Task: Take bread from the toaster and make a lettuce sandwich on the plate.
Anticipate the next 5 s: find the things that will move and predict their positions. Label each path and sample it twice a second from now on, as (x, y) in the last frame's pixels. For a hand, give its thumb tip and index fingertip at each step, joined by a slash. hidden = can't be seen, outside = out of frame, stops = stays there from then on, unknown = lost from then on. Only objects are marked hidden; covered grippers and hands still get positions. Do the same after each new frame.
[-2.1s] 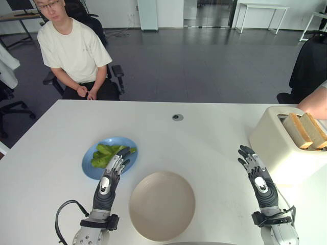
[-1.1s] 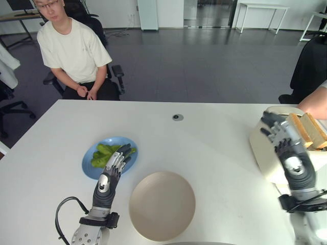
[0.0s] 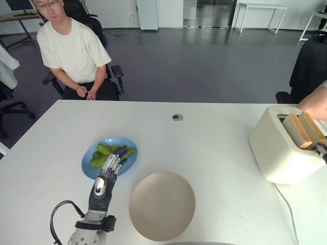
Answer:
white bread slice: (310, 133) (310, 133) (318, 116) (255, 125) (195, 158) (171, 191) (162, 204) stops
green lettuce leaf: (110, 155) (110, 155) (110, 155) (110, 155) (110, 155) (110, 155) (111, 155) (111, 151) (131, 161) (161, 192) (163, 204)
left robot hand: (99, 180)/(125, 146) (99, 183)/(125, 148) (99, 185)/(125, 148) (98, 182)/(125, 143) (105, 173)/(125, 138) (118, 162)/(126, 134) (123, 156)/(122, 137) (112, 155)/(112, 141) (127, 166)/(132, 153) (157, 202)/(166, 179) (140, 205)/(156, 171)
right robot hand: (317, 148)/(326, 139) (310, 144)/(321, 128) outside (231, 131)/(216, 109) (223, 136)/(208, 116) (209, 145)/(194, 128) (237, 155)/(215, 136) (269, 177)/(240, 151) (276, 175)/(246, 148) (280, 168)/(253, 141) (281, 161)/(267, 136)

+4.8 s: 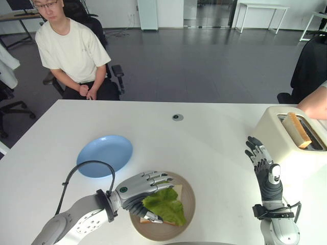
white bread slice: (162, 204) (162, 204) (162, 204) (162, 204) (162, 204) (162, 204) (163, 206) (164, 207) (163, 206) (171, 185) (179, 158)
white bread slice: (296, 133) (296, 132) (281, 136) (245, 146) (208, 156) (182, 171) (170, 192) (163, 205) (162, 204) (170, 182) (178, 154)
green lettuce leaf: (163, 205) (162, 202) (160, 201) (160, 201) (160, 201) (161, 201) (162, 203) (162, 204) (161, 204) (168, 183) (176, 156)
beige plate: (162, 206) (162, 206) (162, 206) (162, 206) (162, 206) (163, 206) (164, 207) (165, 207) (164, 207) (171, 185) (179, 158)
left robot hand: (162, 222)/(173, 185) (106, 180)/(130, 150) (74, 156)/(105, 129) (76, 158)/(106, 130) (78, 160)/(107, 130) (79, 161)/(108, 130) (80, 160)/(110, 130) (104, 184)/(124, 162) (124, 230)/(131, 223) (140, 222)/(146, 215) (164, 188)/(169, 178)
right robot hand: (276, 165)/(251, 137) (289, 155)/(292, 133) (284, 148)/(301, 131) (253, 148)/(260, 132) (222, 148)/(220, 132) (199, 150)/(190, 135) (189, 154)/(177, 142) (191, 187)/(182, 176) (193, 230)/(188, 223) (180, 225)/(176, 218) (183, 187)/(182, 178)
human hand on the left: (88, 89)/(86, 94) (86, 89)/(84, 94) (87, 86)/(86, 91) (93, 78)/(94, 84) (99, 69)/(102, 76) (103, 65)/(106, 72) stops

